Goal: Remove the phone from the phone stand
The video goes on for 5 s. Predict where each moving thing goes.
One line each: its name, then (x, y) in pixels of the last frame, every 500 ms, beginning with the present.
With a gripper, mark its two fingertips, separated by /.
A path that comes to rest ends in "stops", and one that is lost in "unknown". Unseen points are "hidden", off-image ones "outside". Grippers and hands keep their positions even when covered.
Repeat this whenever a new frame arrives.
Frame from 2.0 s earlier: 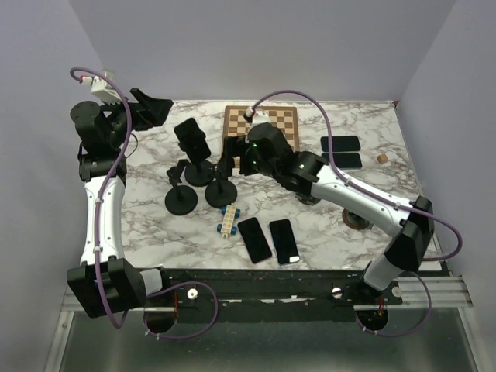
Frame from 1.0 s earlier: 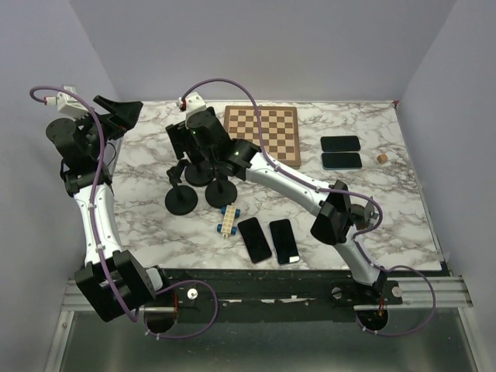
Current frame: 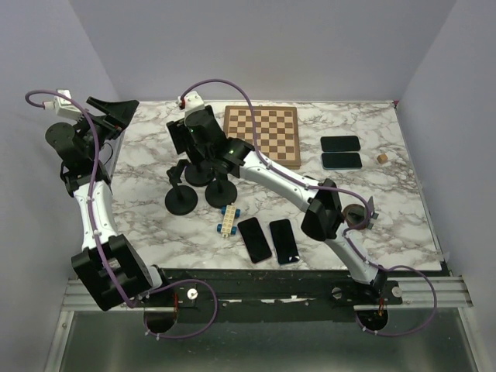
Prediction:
black smartphone: (192, 140) (192, 140) (199, 137) stops
robot's left gripper: (124, 110)/(134, 100) (141, 116)/(153, 106) (145, 139)/(156, 133) (177, 143)/(184, 139) (188, 142)/(195, 141) (188, 138)/(195, 138) (191, 137)/(193, 136) (192, 138)/(194, 137) (190, 138)/(192, 137) stops
robot's right gripper: (175, 137)/(199, 126) (177, 134)/(197, 126) (184, 128)/(204, 122) (187, 127)/(206, 122) (186, 127)/(205, 123) (185, 128)/(203, 124) (186, 127)/(205, 123) (191, 125)/(211, 119) (190, 125)/(210, 119) (193, 130)/(207, 121) (192, 127)/(203, 121)

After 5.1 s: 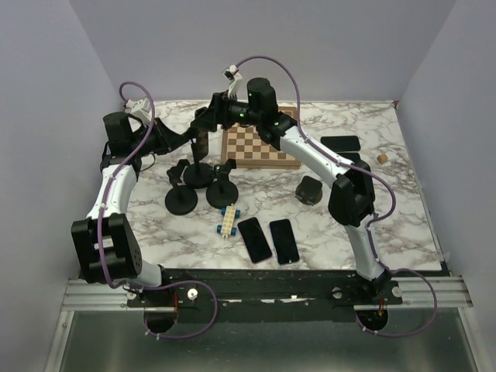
black smartphone: (201, 136) (225, 131) (267, 165) (292, 192) (306, 213) (320, 234) (317, 237) (314, 239) (312, 240) (310, 240) (308, 239)
robot's left gripper: (184, 139)/(187, 139) (183, 138)/(185, 138) (182, 139)/(186, 138) (177, 140)/(188, 137) (160, 128)/(177, 121) (146, 112)/(164, 104) (146, 115)/(158, 104) stops
robot's right gripper: (192, 125)/(202, 121) (216, 109)/(229, 103) (255, 151)/(270, 145) (283, 184)/(300, 180) (298, 200)/(319, 199) (308, 218)/(330, 220) (309, 222)/(331, 225) (303, 226)/(325, 227) (300, 229)/(321, 230) (299, 228)/(320, 229) (295, 223)/(321, 224)

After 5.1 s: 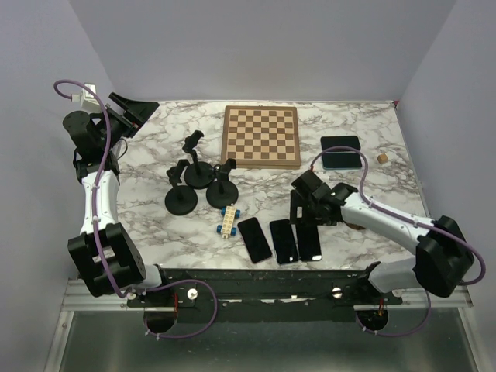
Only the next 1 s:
robot's right gripper: (294, 221)/(320, 222) (311, 183)/(336, 186) (360, 173)/(381, 173)

